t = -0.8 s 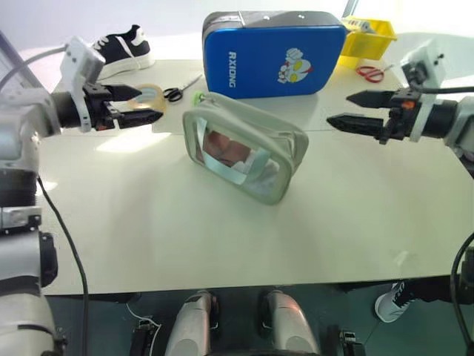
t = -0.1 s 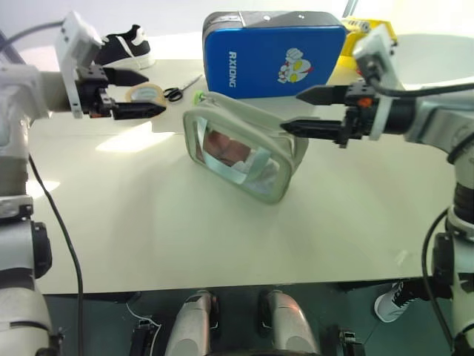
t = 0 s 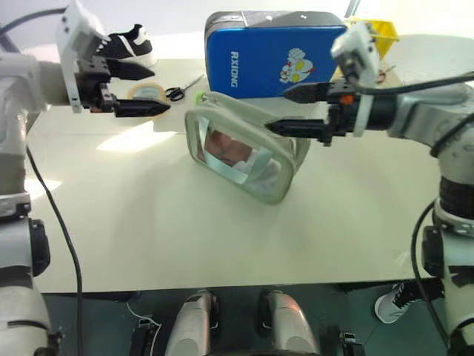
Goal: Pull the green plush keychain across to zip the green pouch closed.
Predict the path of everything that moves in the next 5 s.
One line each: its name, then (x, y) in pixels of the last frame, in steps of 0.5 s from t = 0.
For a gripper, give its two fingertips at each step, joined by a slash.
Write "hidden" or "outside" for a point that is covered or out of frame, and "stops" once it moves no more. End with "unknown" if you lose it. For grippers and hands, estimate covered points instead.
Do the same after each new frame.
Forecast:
green pouch with clear window: (246, 147) (246, 147) (223, 129) (224, 140) stops
green plush keychain: (200, 100) (200, 100) (171, 88) (167, 107) (167, 109) (167, 109) (169, 108) (166, 106) (180, 108) (208, 113) (208, 107)
left gripper: (156, 73)/(171, 107) (188, 89)/(195, 132) (150, 82)/(165, 119) (148, 91)/(165, 128) (131, 95)/(153, 122) (138, 92)/(160, 114) (154, 105)/(170, 119) (163, 107)/(168, 114) (179, 102)/(182, 111) (201, 93)/(209, 111) (191, 96)/(202, 117)
right gripper: (282, 93)/(264, 126) (245, 125)/(237, 145) (227, 111)/(224, 119) (230, 123)/(227, 134) (269, 113)/(267, 136) (273, 131)/(268, 142) (270, 139)/(265, 146) (268, 140)/(263, 147) (265, 140)/(260, 147) (261, 139)/(257, 146) (258, 118)/(253, 128)

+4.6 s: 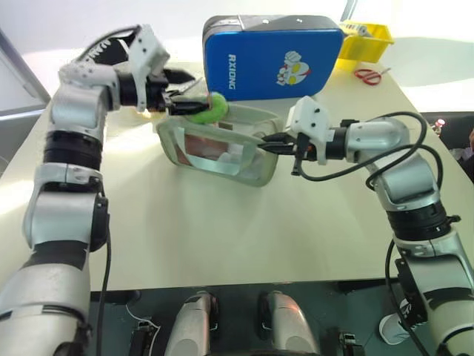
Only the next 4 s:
green pouch with clear window: (220, 142) (223, 143) (226, 143) (230, 143) (232, 145) (235, 144) (240, 142) (242, 146) (242, 149)
green plush keychain: (208, 108) (208, 107) (207, 106) (209, 106) (210, 113) (212, 111) (284, 101) hidden hidden
left gripper: (196, 78)/(210, 106) (189, 101)/(200, 120) (183, 124)/(189, 134) (181, 143)/(183, 145) (182, 143)/(184, 145) (185, 141)/(187, 143) (190, 141)/(192, 144) stops
right gripper: (261, 139)/(257, 146) (258, 112)/(252, 123) (254, 86)/(247, 101) (234, 41)/(224, 56) (207, 108)/(201, 115) (210, 106)/(207, 110) (282, 96)/(280, 101) (298, 125)/(297, 129) (291, 148)/(290, 151)

